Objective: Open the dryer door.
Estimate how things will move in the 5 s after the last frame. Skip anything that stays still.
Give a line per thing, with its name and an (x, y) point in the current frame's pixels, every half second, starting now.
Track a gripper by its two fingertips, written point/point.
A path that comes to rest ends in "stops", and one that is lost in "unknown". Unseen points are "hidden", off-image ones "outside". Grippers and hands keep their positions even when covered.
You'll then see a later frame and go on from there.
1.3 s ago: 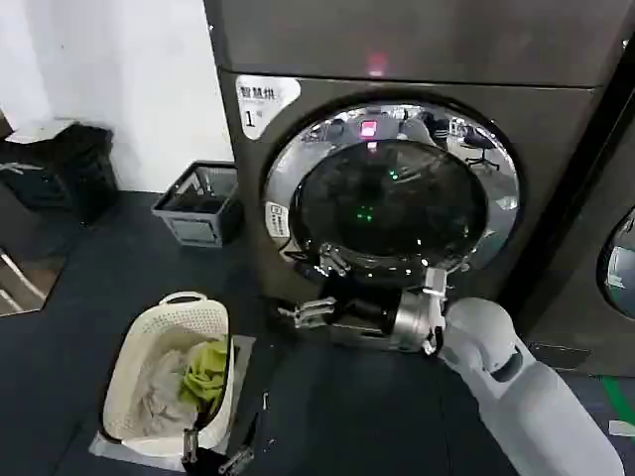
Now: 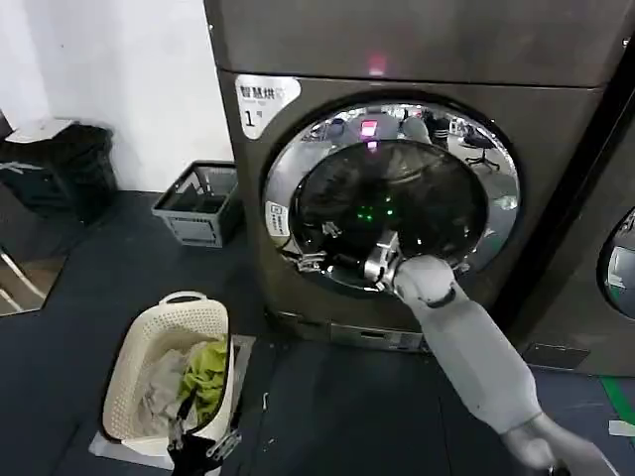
round dryer door with chrome rim: (392, 194) (390, 199) (389, 218) (415, 264) (462, 313) (527, 323) (582, 331) (597, 327) (611, 318) (621, 304) (619, 306)
robot's left gripper: (192, 396)/(233, 403) (176, 382)/(217, 387) (146, 341)/(185, 349) (193, 298)/(224, 313) (294, 274)/(315, 302) (403, 310)/(420, 349) (465, 314)/(485, 357) (518, 313)/(543, 358) (564, 307)/(596, 352) (564, 274)/(599, 317) (479, 231)/(513, 271)
robot's right gripper: (279, 232)/(298, 206) (269, 243)/(285, 215) (296, 309)/(300, 270) (409, 362)/(416, 308) (623, 305)/outside outside outside outside outside outside outside

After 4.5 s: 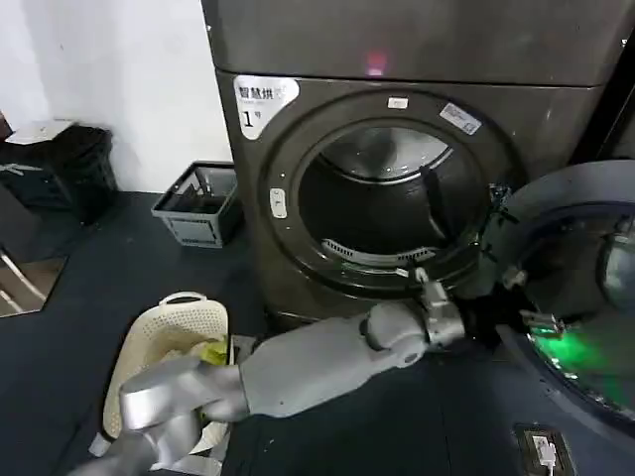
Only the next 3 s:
robot's left gripper: (564, 274)/(599, 317) (479, 231)/(513, 271) (345, 260)/(366, 297) (213, 302)/(223, 336) (138, 348)/(135, 387) (114, 352)/(105, 393) (112, 348)/(102, 389)

